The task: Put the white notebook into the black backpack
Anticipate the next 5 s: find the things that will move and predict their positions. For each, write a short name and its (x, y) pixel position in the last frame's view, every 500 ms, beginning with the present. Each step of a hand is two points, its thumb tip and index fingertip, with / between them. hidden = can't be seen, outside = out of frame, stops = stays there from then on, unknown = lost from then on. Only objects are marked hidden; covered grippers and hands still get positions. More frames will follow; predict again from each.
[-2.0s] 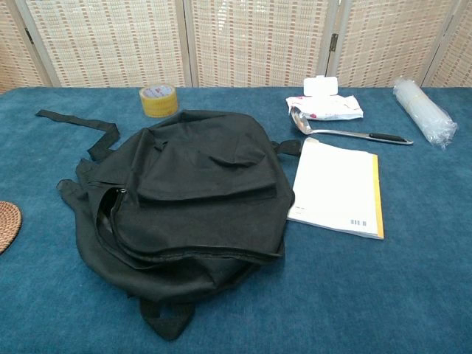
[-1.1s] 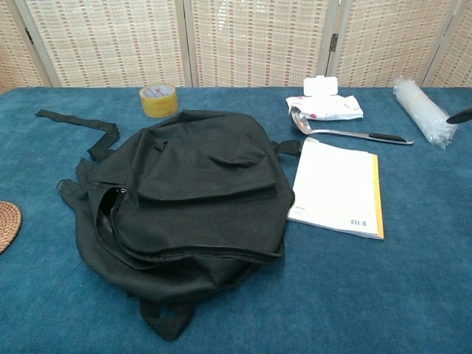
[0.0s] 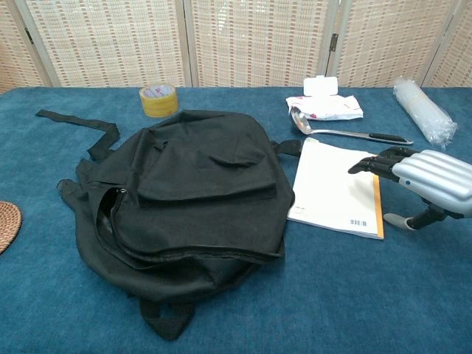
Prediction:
white notebook: (338, 187) (335, 186) (326, 179) (321, 171) (319, 165) (320, 165) (327, 162) (360, 122) (402, 72) (417, 31) (409, 53)
left robot hand: outside outside outside outside outside outside outside outside (19, 174)/(67, 97) (88, 225)/(144, 167) (127, 265)/(181, 209)
right robot hand: (385, 217)/(350, 172) (378, 218)/(340, 174) (364, 207)/(330, 171) (350, 196)/(320, 167) (338, 188)/(318, 169) (339, 185)/(325, 171) (352, 178)/(351, 169) (389, 141)/(404, 131) (414, 86)/(444, 78) (452, 43)/(471, 24) (442, 63)/(471, 50)

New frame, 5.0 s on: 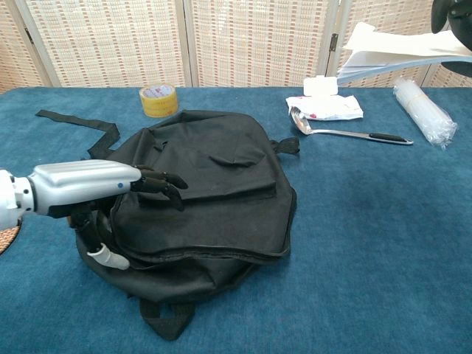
white notebook: (409, 53) (413, 54) (408, 55) (394, 72) (358, 89) (282, 172) (217, 212) (189, 218) (184, 207) (182, 196) (188, 196)
black backpack: (183, 206) (183, 206) (183, 206) (181, 205) (182, 194) (183, 190) stops
left robot hand: (127, 265)/(181, 209) (154, 247)/(186, 206) (173, 217)/(176, 201) (164, 168)/(164, 152) (165, 121)/(163, 107) (177, 104)/(175, 90) (183, 103)/(181, 88) (181, 102)/(179, 88) (178, 101)/(177, 87) (177, 100)/(175, 85) (174, 102)/(172, 86)
right robot hand: (442, 63)/(471, 50) (445, 65)/(471, 52) (440, 66)/(471, 56) (431, 82)/(471, 70) (412, 103)/(468, 83) (341, 185)/(370, 162) (264, 224)/(280, 204) (229, 228)/(237, 214) (212, 220)/(221, 210) (209, 216)/(207, 203) (220, 216)/(174, 172)

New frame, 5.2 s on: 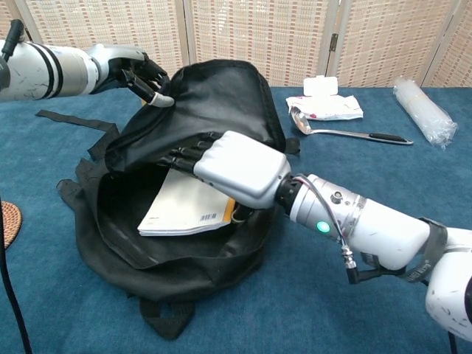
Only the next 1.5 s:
black backpack: (182, 187) (181, 191) (181, 204) (182, 206)
left robot hand: (173, 103)/(170, 87) (167, 106)/(167, 90) (148, 110)/(153, 95) (105, 103)/(100, 84)
right robot hand: (225, 215)/(162, 160) (277, 208)/(210, 136) (401, 174)/(344, 92) (471, 122)/(432, 76)

